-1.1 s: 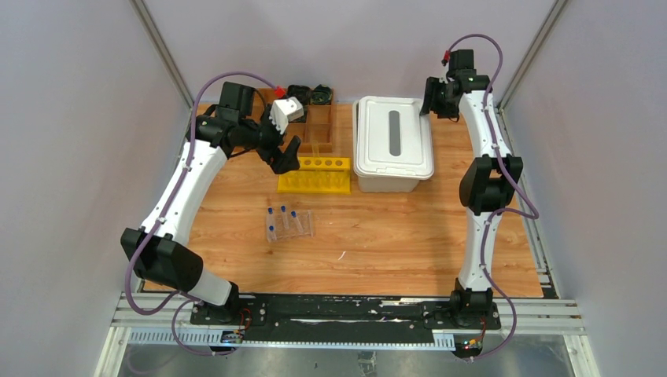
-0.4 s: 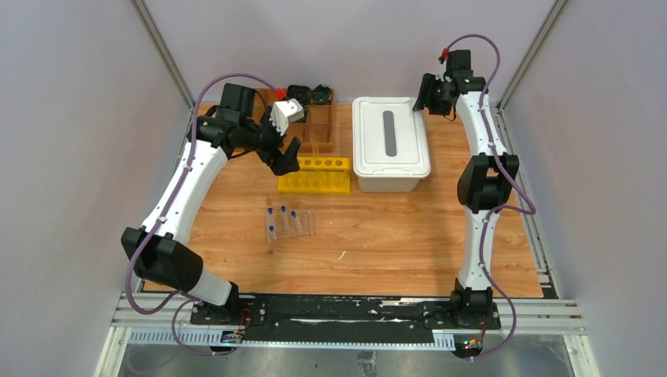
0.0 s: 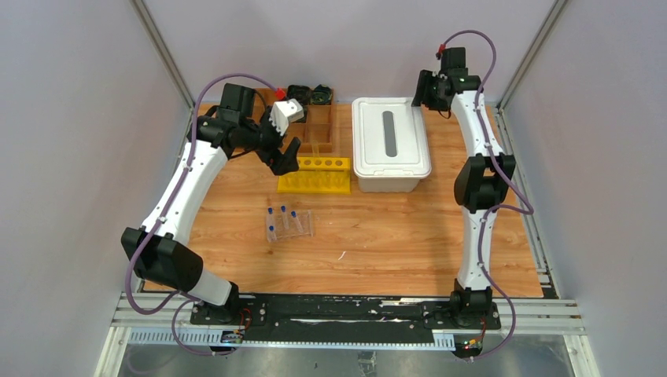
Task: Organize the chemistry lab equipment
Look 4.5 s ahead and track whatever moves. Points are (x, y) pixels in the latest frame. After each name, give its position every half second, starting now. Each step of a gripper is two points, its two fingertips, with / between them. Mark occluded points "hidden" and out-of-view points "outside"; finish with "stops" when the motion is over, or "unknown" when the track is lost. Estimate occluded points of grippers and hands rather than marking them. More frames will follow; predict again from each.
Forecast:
robot's left gripper: (282, 146)/(299, 167) (273, 146)/(291, 166) (268, 145)/(287, 165) (268, 145)/(287, 165) (254, 150)/(275, 169) (210, 190)/(238, 197) (220, 191)/(247, 194) (229, 177)/(254, 177) (236, 183)/(263, 186) (233, 181)/(261, 184)
robot's right gripper: (413, 105)/(428, 108) (401, 83)/(412, 85) (376, 101)/(382, 103) (378, 101)/(384, 102) (382, 104)/(403, 105) (426, 160)/(458, 162) (450, 189)/(480, 198) (464, 189)/(492, 199) (454, 190)/(482, 197) (446, 191)/(475, 195)

